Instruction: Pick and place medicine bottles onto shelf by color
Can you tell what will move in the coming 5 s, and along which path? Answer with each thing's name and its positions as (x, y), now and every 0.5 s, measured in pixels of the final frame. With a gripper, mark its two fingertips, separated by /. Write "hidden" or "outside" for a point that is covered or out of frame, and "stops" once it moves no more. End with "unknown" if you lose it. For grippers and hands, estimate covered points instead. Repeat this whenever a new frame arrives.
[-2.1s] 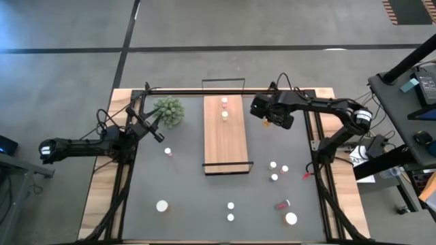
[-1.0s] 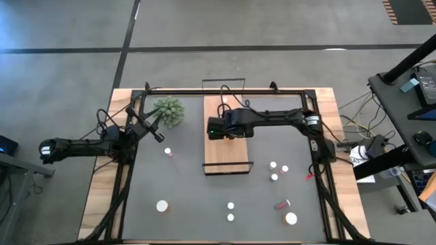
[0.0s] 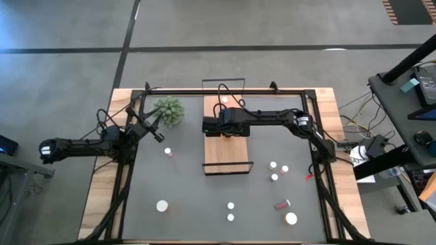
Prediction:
robot's right gripper: (221, 132)/(231, 131) (221, 131)/(230, 131) (219, 130)/(234, 131) (229, 125)/(247, 127) (254, 141)/(271, 148) (268, 162)/(284, 172) (268, 173)/(284, 180) (268, 174)/(284, 179) (270, 176)/(278, 179) (271, 177)/(276, 179) (273, 169)/(278, 171)

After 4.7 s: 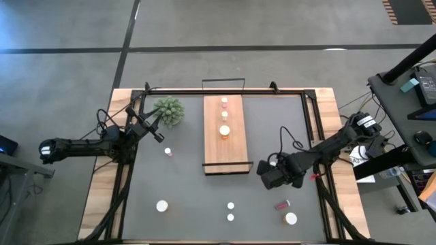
robot's right gripper: (271, 176)/(277, 178) (270, 160)/(275, 161) (256, 146)/(261, 147) (234, 143)/(239, 143) (227, 147)/(232, 147) (224, 150)/(229, 149) stops

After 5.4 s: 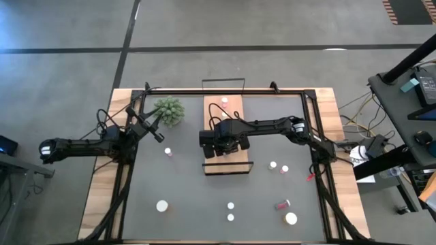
small pink medicine bottle: (284, 169) (284, 169) (284, 169) (284, 169) (284, 169) hidden hidden hidden hidden hidden (273, 151)
robot's right gripper: (223, 152)/(228, 151) (221, 152)/(230, 150) (227, 138)/(238, 137) (252, 133)/(263, 134) (275, 158)/(285, 164) (281, 167)/(287, 177) (284, 165)/(289, 175) (284, 165)/(289, 174) (282, 164)/(287, 172) (282, 166)/(285, 170) (276, 154)/(279, 158)

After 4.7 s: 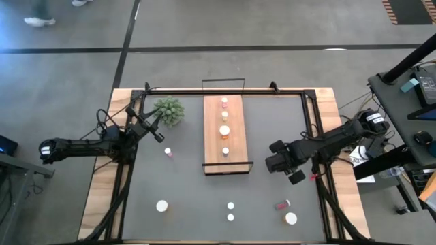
small pink medicine bottle: hidden (273, 151) (260, 136) (253, 124) (245, 113) (241, 108) (238, 105) stops
robot's right gripper: (280, 162)/(284, 167) (273, 148)/(277, 152) (259, 133)/(263, 136) (248, 117)/(252, 119) (242, 108)/(247, 109) (238, 105)/(243, 106) (236, 103)/(240, 104) (234, 100)/(238, 101) stops

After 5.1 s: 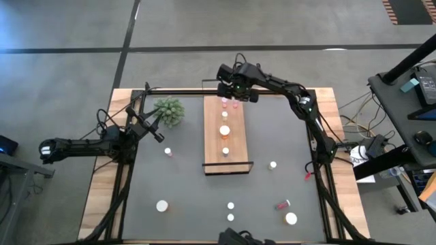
robot's right gripper: (232, 99)/(239, 100) (237, 97)/(246, 97) (246, 107)/(256, 107) (265, 140)/(274, 143) (274, 154)/(283, 156) (272, 162)/(280, 164) (270, 163)/(278, 164) stops

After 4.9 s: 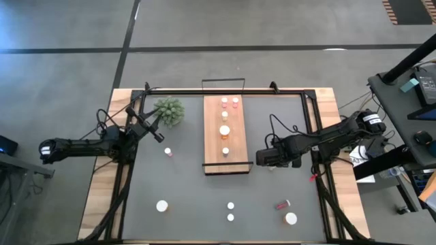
small yellow medicine bottle: (272, 166) (268, 155) (261, 144) (253, 133) (245, 122) (240, 116) (237, 115) stops
robot's right gripper: (270, 164)/(275, 164) (267, 155)/(271, 156) (259, 139)/(264, 140) (247, 125)/(251, 126) (242, 118)/(247, 120) (237, 113)/(242, 114) (234, 112)/(238, 112) (233, 112)/(238, 112) (233, 113)/(237, 113) (232, 113)/(239, 113) (236, 110)/(247, 110)

